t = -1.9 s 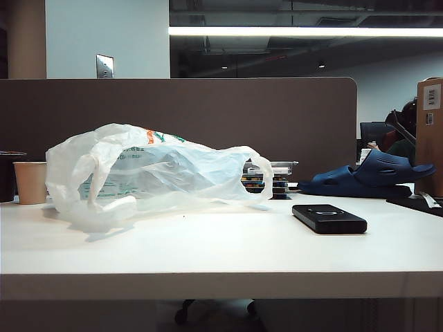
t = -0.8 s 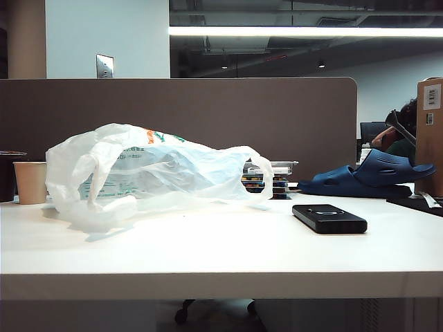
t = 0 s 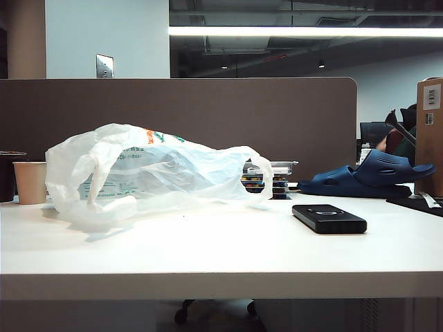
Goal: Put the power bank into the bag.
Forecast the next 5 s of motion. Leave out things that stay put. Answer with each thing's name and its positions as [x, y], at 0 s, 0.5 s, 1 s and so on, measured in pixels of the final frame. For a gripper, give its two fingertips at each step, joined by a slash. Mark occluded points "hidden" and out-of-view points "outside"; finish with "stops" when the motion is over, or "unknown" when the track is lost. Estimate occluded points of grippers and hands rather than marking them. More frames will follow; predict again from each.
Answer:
robot's right gripper: outside outside/[429, 0] [333, 30]/[360, 42] [321, 49]/[352, 62] [314, 85]/[364, 98] [306, 115]/[355, 126] [299, 152]/[347, 156] [296, 181]/[346, 184] [293, 202]/[344, 203] [294, 212]/[344, 213] [294, 219]/[345, 220]

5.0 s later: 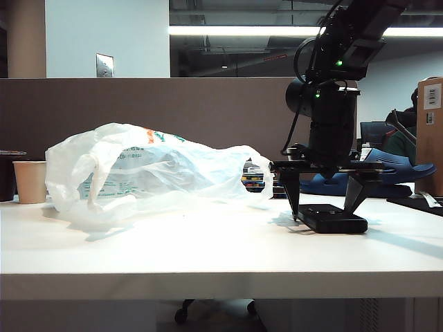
black power bank: [329, 219] [330, 219] [331, 219] [331, 219] [319, 212] [298, 204] [276, 201] [271, 200] [269, 199] [265, 198] [231, 183]
robot's left gripper: outside outside outside outside [41, 28]/[69, 11] [101, 77]/[125, 77] [120, 123]/[143, 145] [132, 136]/[154, 160] [138, 142]/[158, 165] [143, 151]/[144, 152] [157, 111]/[158, 112]
robot's right gripper: [294, 219]/[345, 220] [297, 221]/[348, 222] [303, 221]/[342, 221] [303, 221]/[342, 221] [296, 213]/[336, 217] [266, 199]/[304, 207] [241, 192]/[277, 203] [238, 190]/[273, 202] [237, 189]/[273, 201] [237, 189]/[273, 201] [202, 169]/[234, 187]

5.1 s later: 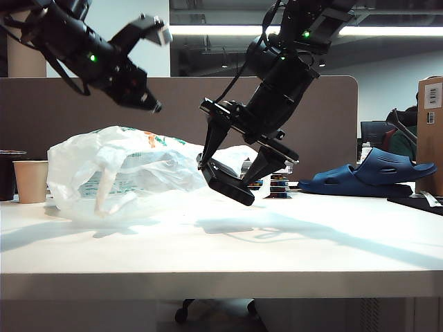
black power bank: [228, 182] [224, 178] [222, 178] [222, 178] [222, 178] [217, 175] [215, 170] hidden [190, 195] [176, 199] [163, 207]
white plastic bag: [150, 175] [150, 175] [150, 175] [149, 176] [146, 177] [155, 174] [172, 166] [176, 149] [133, 137] [128, 155] [125, 162]
robot's left gripper: [160, 107]/[161, 108] [158, 115]/[169, 125] [152, 138]/[164, 160] [145, 140]/[157, 165] [144, 150]/[144, 151] [167, 129]/[168, 130] [188, 93]/[190, 94] [212, 54]/[213, 54] [215, 42]/[216, 42] [210, 74]/[211, 74] [208, 80]/[210, 80]
robot's right gripper: [202, 168]/[233, 186] [199, 164]/[230, 183] [196, 164]/[228, 183] [197, 164]/[228, 184] [197, 164]/[228, 184] [194, 160]/[224, 180] [190, 154]/[220, 173] [171, 139]/[198, 161] [166, 182]/[195, 203] [155, 182]/[184, 205] [141, 176]/[169, 204]

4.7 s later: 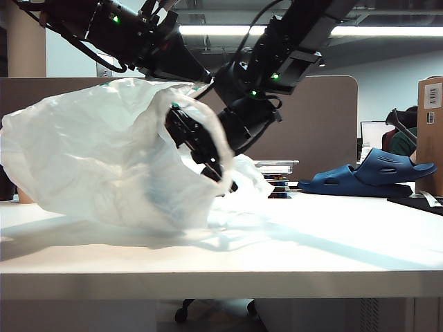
black power bank: [165, 197] [162, 216] [161, 232] stops
white plastic bag: [125, 158] [125, 165] [125, 172] [125, 176] [126, 176] stops
robot's left gripper: [208, 80]/[210, 79] [208, 80]/[210, 80] [199, 87]/[201, 87] [179, 109]/[193, 108] [161, 113]/[187, 111] [135, 91]/[161, 94] [117, 74]/[144, 77] [68, 33]/[99, 46] outside outside outside
robot's right gripper: [139, 173]/[167, 200] [140, 179]/[169, 206] [139, 184]/[181, 219] [146, 190]/[190, 222] [168, 178]/[216, 203] [182, 157]/[231, 182] [205, 157]/[256, 174] [235, 119]/[285, 135] [325, 49]/[354, 55] outside outside

